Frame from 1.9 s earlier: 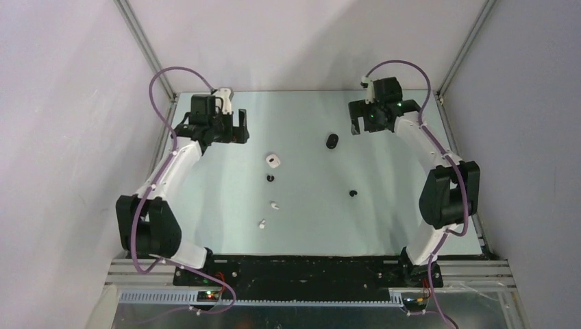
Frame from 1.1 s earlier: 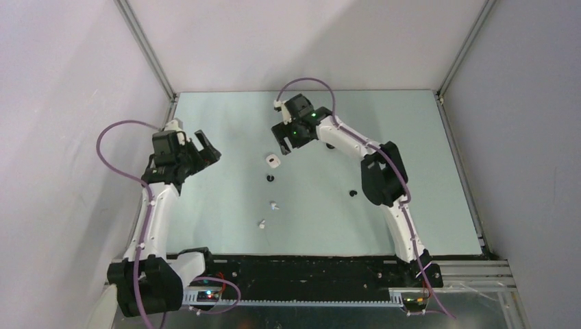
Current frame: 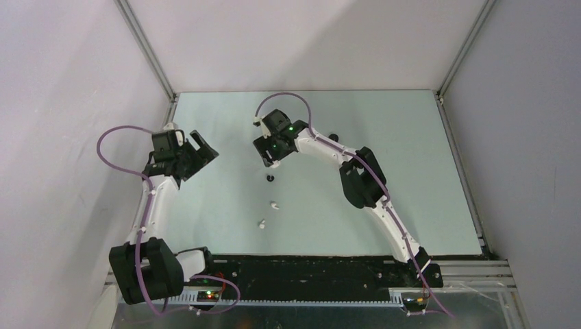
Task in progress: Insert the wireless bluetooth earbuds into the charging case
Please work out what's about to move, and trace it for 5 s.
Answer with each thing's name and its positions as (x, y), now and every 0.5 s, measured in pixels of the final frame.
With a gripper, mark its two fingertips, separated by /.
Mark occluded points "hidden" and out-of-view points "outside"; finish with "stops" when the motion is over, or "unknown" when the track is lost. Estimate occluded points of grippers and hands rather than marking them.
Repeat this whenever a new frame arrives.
white charging case: (273, 161) (273, 161) hidden hidden hidden (299, 92) (299, 91) (291, 108) (285, 118) stops
robot's left gripper: (199, 167)/(216, 153) (199, 166)/(217, 152) (210, 153)/(227, 141) (263, 88)/(277, 90) (286, 91)/(294, 97) (294, 92)/(299, 96) (300, 97)/(301, 99) (290, 108)/(291, 111) (284, 118)/(284, 122) stops
robot's right gripper: (267, 165)/(281, 156) (269, 167)/(280, 159) (279, 157)/(285, 152) (304, 99)/(311, 88) (297, 102)/(303, 91) (296, 100)/(302, 89) (296, 100)/(302, 89) (310, 113)/(321, 87) (294, 127)/(295, 106) (287, 125)/(290, 108) (295, 107)/(300, 92)

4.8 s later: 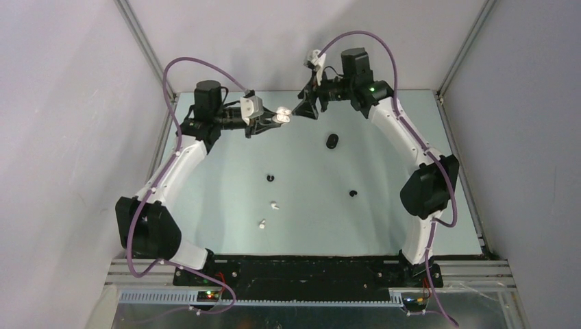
robot's left gripper: (281, 119)/(281, 123) (279, 119)/(279, 123) (280, 119)/(281, 123) (280, 115)/(281, 119) (281, 115)/(281, 119) (282, 117)/(283, 121) (282, 115)/(283, 118) (284, 114)/(284, 117) (278, 111)/(286, 124) (271, 104)/(279, 111) (282, 113)/(286, 113)
robot's right gripper: (292, 112)/(298, 98) (293, 111)/(298, 95) (286, 123)/(288, 106) (285, 118)/(288, 105) (288, 112)/(290, 102) (289, 108)/(292, 99) (288, 107)/(289, 104) (288, 107)/(288, 106) (289, 106)/(289, 106) (298, 113)/(298, 113) (291, 116)/(291, 116)

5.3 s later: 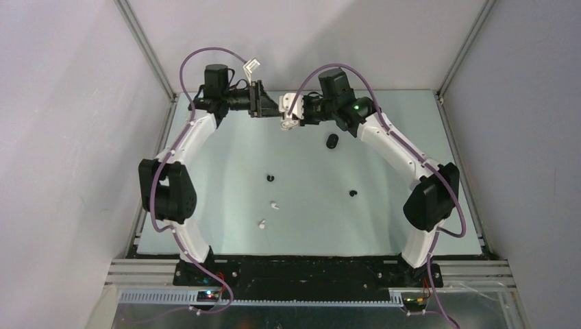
white charging case: (289, 122) (287, 122) (287, 121) (287, 121) (286, 122) (282, 124) (262, 151) (256, 160) (243, 147) (232, 140) (229, 138)
robot's left gripper: (283, 113)/(287, 113) (284, 114)/(286, 113) (285, 114)/(287, 114) (286, 114)/(287, 114) (285, 114)/(286, 114) (281, 118)/(282, 118) (261, 145)/(263, 145) (254, 154)/(256, 154) (240, 140)/(242, 140) (228, 134)/(231, 133) (225, 132)/(228, 131)
robot's right gripper: (292, 114)/(292, 114) (290, 113)/(290, 113) (289, 113)/(289, 113) (289, 112)/(289, 112) (294, 119)/(297, 99) (316, 141)/(320, 127) (312, 174)/(312, 166) (295, 190)/(294, 184) (275, 202)/(272, 196) (268, 212)/(262, 204) (266, 226)/(259, 219)

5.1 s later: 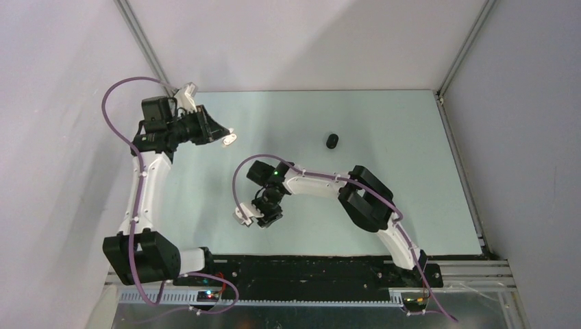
white charging case: (229, 138) (230, 139) (231, 140) (231, 140) (231, 140) (233, 139) (244, 141) (261, 149) (266, 152) stops
white earbud: (262, 224) hidden hidden hidden hidden hidden (273, 158) (270, 147) stops
robot's left gripper: (225, 132)/(228, 131) (226, 134)/(229, 133) (226, 135)/(229, 134) (226, 135)/(229, 134) (227, 134)/(229, 134) (228, 133)/(230, 132) (246, 133)/(248, 134) (263, 142)/(264, 144) (265, 144)/(266, 144) stops
robot's right gripper: (266, 227)/(259, 219) (263, 226)/(256, 220) (256, 225)/(251, 220) (255, 225)/(251, 219) (256, 223)/(253, 219) (256, 218)/(255, 216) (270, 149)/(270, 144) (266, 141)/(268, 136) (269, 147)/(270, 143) stops

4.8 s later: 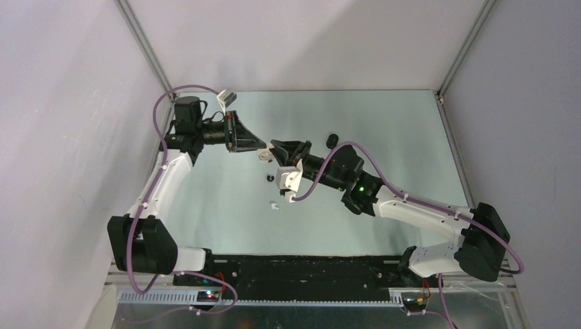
robot's right gripper: (269, 147)/(270, 143) (270, 150)/(271, 146) (271, 152)/(271, 148) (271, 153)/(272, 150) (270, 154)/(270, 151) (269, 151)/(270, 147) (270, 148)/(271, 145) (272, 148)/(272, 145) (274, 152)/(274, 149) (274, 154)/(274, 150) (274, 158)/(275, 148)

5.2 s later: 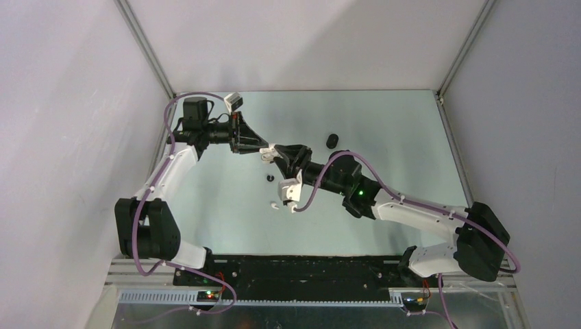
white charging case: (269, 154) (270, 154) (266, 152) (253, 148) (247, 146) stops
white earbud: (273, 154) (273, 154) (269, 153) (256, 148) (251, 146) stops
robot's left gripper: (269, 147)/(269, 145) (269, 148)/(269, 146) (263, 143)/(263, 142) (247, 141)/(248, 139) (243, 140)/(243, 138) stops
robot's right gripper: (273, 158)/(273, 148) (271, 161)/(271, 141) (295, 162)/(298, 144) (293, 191)/(291, 177) (280, 203)/(275, 191) (276, 207)/(271, 195) (275, 208)/(270, 196) (277, 208)/(274, 199) stops

